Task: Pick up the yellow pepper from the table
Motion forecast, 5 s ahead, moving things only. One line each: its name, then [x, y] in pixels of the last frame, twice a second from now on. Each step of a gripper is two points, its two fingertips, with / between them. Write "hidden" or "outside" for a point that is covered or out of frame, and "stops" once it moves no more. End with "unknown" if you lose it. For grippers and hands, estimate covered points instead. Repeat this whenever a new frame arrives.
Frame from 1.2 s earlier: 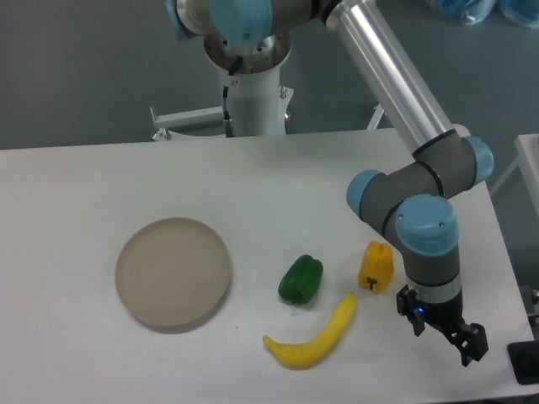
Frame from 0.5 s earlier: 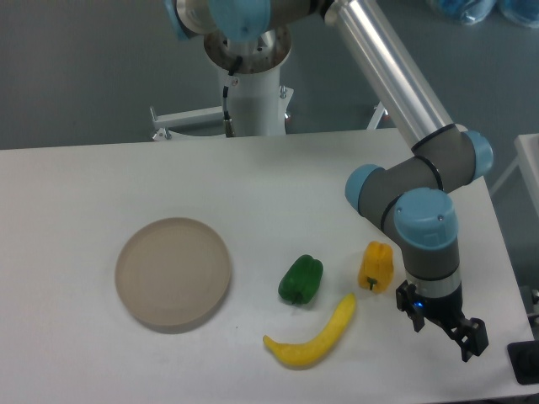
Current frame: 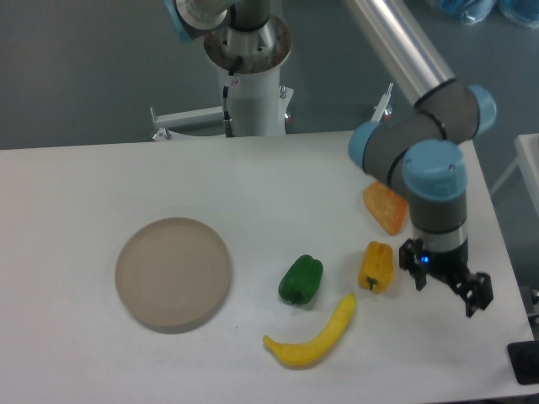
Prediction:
yellow pepper: [376, 267] [376, 267] [376, 267] [376, 267] [376, 267] [375, 267] [370, 268] [375, 269] [396, 263] [414, 250] [424, 239]
gripper: [471, 309]/[424, 285] [477, 244]/[428, 224] [435, 232]/[390, 220] [419, 240]/[374, 230] [400, 252]/[357, 239] [391, 261]/[349, 245] [388, 263]/[358, 252] [382, 263]/[366, 257] [415, 259]/[397, 254] [430, 240]/[413, 233] [441, 233]/[424, 227]

